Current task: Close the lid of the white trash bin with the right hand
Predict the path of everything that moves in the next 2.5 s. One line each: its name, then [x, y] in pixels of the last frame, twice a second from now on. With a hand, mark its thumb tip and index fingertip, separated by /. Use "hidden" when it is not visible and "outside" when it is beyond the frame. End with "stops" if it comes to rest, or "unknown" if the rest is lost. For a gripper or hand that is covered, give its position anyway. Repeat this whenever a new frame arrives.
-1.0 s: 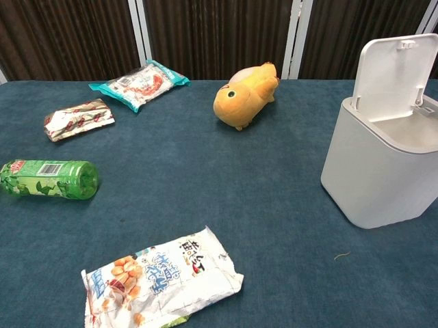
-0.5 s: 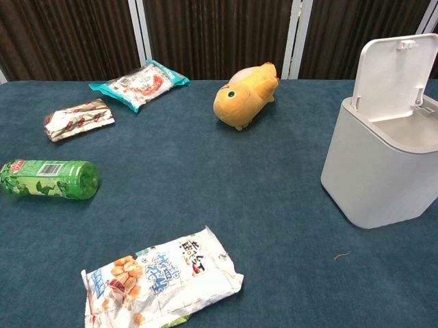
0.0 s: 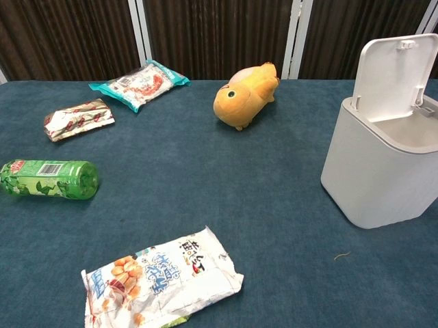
white trash bin lid: [395, 77] [396, 78] [399, 83] [404, 96] [407, 111] [413, 115]
right robot hand: outside [431, 86]/[403, 25] [426, 109]/[397, 44] [435, 111]/[402, 69] outside outside

